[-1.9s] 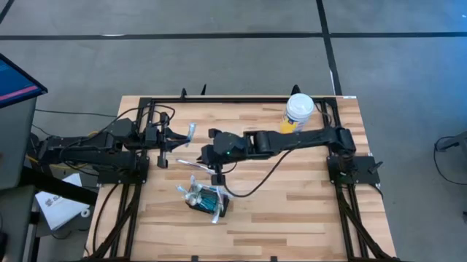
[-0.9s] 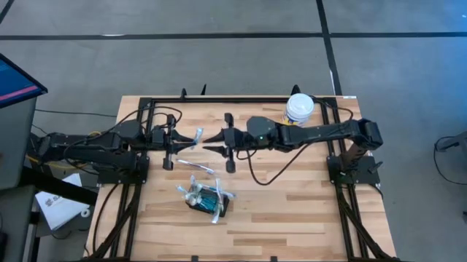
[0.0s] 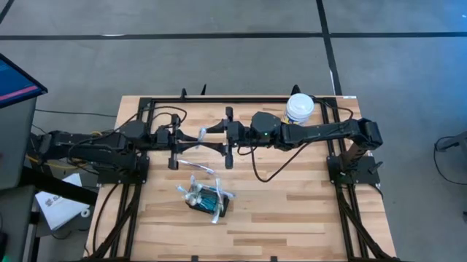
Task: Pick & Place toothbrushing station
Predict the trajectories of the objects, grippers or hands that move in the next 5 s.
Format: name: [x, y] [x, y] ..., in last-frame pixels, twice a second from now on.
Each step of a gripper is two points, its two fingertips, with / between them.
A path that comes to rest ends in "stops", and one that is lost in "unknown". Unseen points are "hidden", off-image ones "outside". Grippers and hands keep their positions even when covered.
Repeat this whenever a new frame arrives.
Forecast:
wrapped light blue toothbrush: [201, 138] [205, 138] [206, 139] [214, 149] [217, 169] [221, 184] [221, 186] [221, 189] [221, 191] stops
robot's right gripper: [200, 143]/[200, 133] [200, 141]/[201, 137] [201, 140]/[201, 140] [210, 151]/[210, 150] [213, 171]/[213, 171] [217, 184]/[217, 184] [218, 190]/[218, 190] [220, 192]/[220, 192] stops

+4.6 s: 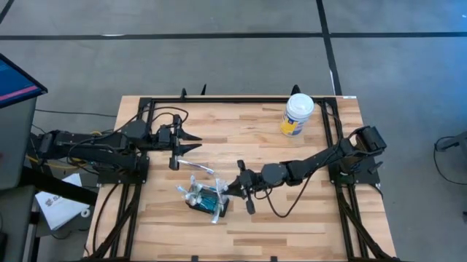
robot's right gripper: [221, 193]/[221, 192] [219, 194]/[219, 194] [220, 195]/[219, 193] [218, 196]/[218, 195] [219, 194]/[219, 192] [220, 196]/[219, 191] [222, 193]/[221, 185] [229, 184]/[229, 177] [235, 177]/[235, 171] [237, 188]/[237, 182] [237, 197]/[237, 191]

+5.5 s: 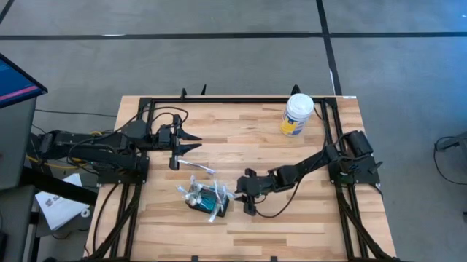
wrapped blue and white toothbrush: [217, 191] [217, 191] [217, 191] [217, 190] [218, 187] [220, 178] [224, 161] [227, 145] [228, 142] [228, 144] [232, 143]
robot's left gripper: [202, 140]/[202, 145] [202, 140]/[202, 145] [202, 140]/[202, 145] [202, 140]/[202, 145] [202, 140]/[202, 145] [202, 140]/[202, 145] [202, 140]/[202, 145] [202, 140]/[202, 145] [203, 135]/[203, 139] [215, 135]/[215, 140] [222, 135]/[221, 142]
robot's right gripper: [235, 199]/[235, 193] [234, 201]/[234, 195] [232, 201]/[233, 195] [234, 198]/[234, 194] [235, 195]/[235, 195] [238, 188]/[238, 188] [244, 172]/[244, 172] [248, 159]/[248, 159] [248, 156]/[248, 156] [250, 159]/[250, 159] [253, 157]/[253, 157]

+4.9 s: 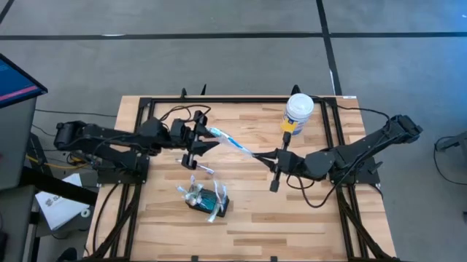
wrapped blue and white toothbrush: [232, 142] [232, 145] [231, 143] [231, 146] [230, 149] [228, 152] [220, 164] [220, 190] [221, 202] stops
robot's left gripper: [221, 137]/[220, 143] [230, 140]/[229, 148] [228, 140]/[227, 149] [226, 139]/[225, 148] [229, 139]/[228, 146] [229, 146]/[229, 146] [221, 160]/[221, 160] [222, 189]/[222, 189] [226, 202]/[226, 202] [225, 200]/[224, 201] [223, 200]/[222, 200]
robot's right gripper: [253, 156]/[253, 156] [253, 156]/[253, 156] [253, 157]/[253, 157] [253, 158]/[253, 158] [247, 160]/[247, 160] [248, 165]/[248, 164] [249, 173]/[251, 165] stops

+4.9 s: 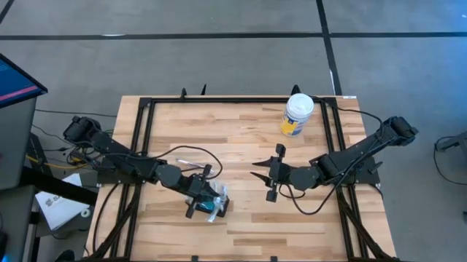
robot's left gripper: [223, 200]/[223, 200] [221, 200]/[221, 200] [225, 201]/[225, 202] [225, 200]/[224, 203] [223, 197]/[221, 205] [222, 199]/[219, 206] [220, 203]/[220, 204] [219, 204]/[219, 204] [219, 203]/[219, 204] [220, 199]/[217, 206] [213, 189]/[210, 197]
robot's right gripper: [251, 172]/[252, 165] [251, 172]/[252, 165] [251, 171]/[252, 164] [251, 171]/[253, 164] [251, 171]/[253, 164] [251, 171]/[253, 164] [251, 171]/[253, 164] [251, 171]/[253, 164] [251, 171]/[253, 164] [251, 171]/[253, 164] [246, 141]/[249, 135]

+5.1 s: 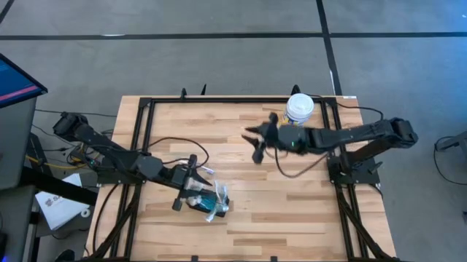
wrapped purple toothbrush: [196, 166] [196, 166] [196, 166] [196, 166] [196, 166] [196, 166] [196, 166] [196, 166] [196, 165] [196, 161] [197, 156]
robot's left gripper: [212, 186]/[210, 194] [207, 159]/[207, 167] [203, 127]/[206, 133] [199, 119]/[202, 125] stops
robot's right gripper: [242, 137]/[245, 131] [236, 110]/[238, 105] [215, 102]/[216, 97] [208, 125]/[208, 121] [206, 148]/[205, 143] [209, 160]/[209, 155] [209, 166]/[208, 161] [209, 168]/[208, 163] [211, 172]/[210, 167] [213, 167]/[213, 166] [214, 159]/[214, 159]

